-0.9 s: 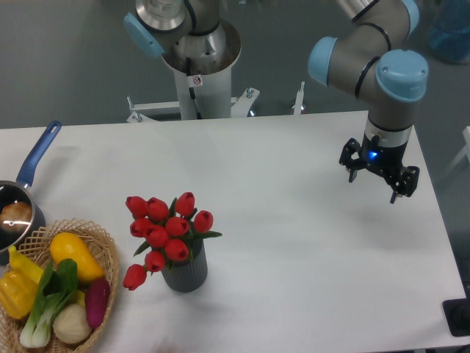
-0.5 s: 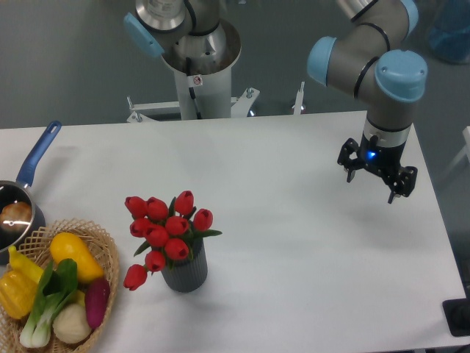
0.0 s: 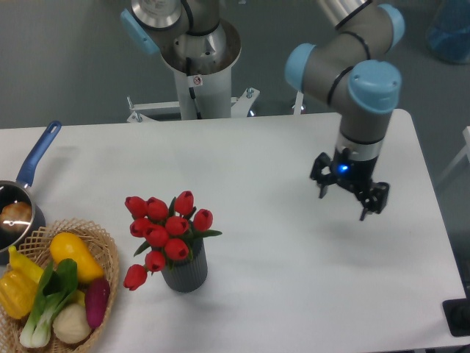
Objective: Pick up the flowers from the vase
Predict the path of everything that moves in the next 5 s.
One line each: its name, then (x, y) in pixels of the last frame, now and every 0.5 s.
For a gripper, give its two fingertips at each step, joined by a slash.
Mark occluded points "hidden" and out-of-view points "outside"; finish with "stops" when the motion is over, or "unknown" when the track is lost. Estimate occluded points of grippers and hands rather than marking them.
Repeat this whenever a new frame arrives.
bouquet of red tulips: (168, 238) (168, 238) (168, 238) (168, 238) (167, 238) (167, 240) (171, 235) (161, 212) (160, 186) (179, 164) (212, 154)
gripper: (367, 216)/(329, 196) (314, 239)/(277, 215) (261, 236)/(228, 208) (218, 242)/(186, 208) (192, 249)/(163, 211) (178, 239)/(170, 229) (179, 229)/(177, 228) (168, 205)/(166, 203) (163, 187)/(162, 185) (178, 160)/(177, 158) (208, 156)/(206, 155)

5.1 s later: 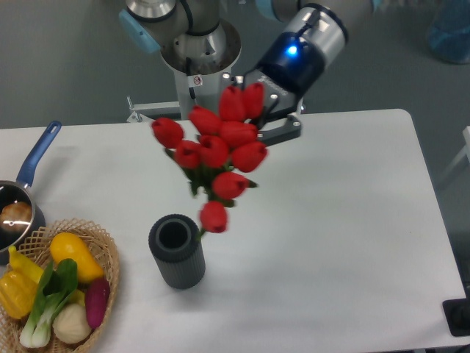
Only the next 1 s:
bouquet of red tulips: (215, 153) (281, 188) (332, 214)
gripper: (217, 157)/(215, 155) (289, 178)/(288, 178) (337, 207)/(335, 206)

